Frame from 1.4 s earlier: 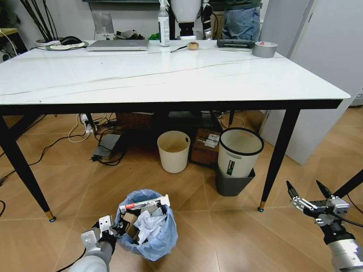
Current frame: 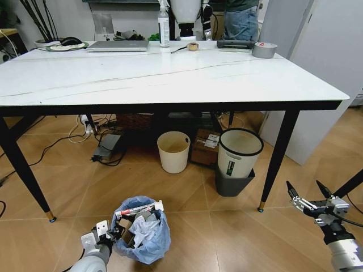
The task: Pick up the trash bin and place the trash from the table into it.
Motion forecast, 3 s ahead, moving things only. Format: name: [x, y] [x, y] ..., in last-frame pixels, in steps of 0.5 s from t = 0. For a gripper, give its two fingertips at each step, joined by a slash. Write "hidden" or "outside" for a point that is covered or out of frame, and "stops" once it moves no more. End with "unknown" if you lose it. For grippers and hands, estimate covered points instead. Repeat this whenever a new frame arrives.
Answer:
robot's left gripper: [117, 226]/[117, 226] [117, 227]/[119, 226] [113, 230]/[125, 225] [108, 227]/[129, 221] [104, 207]/[127, 205] [103, 192]/[128, 193] [104, 190]/[130, 192]

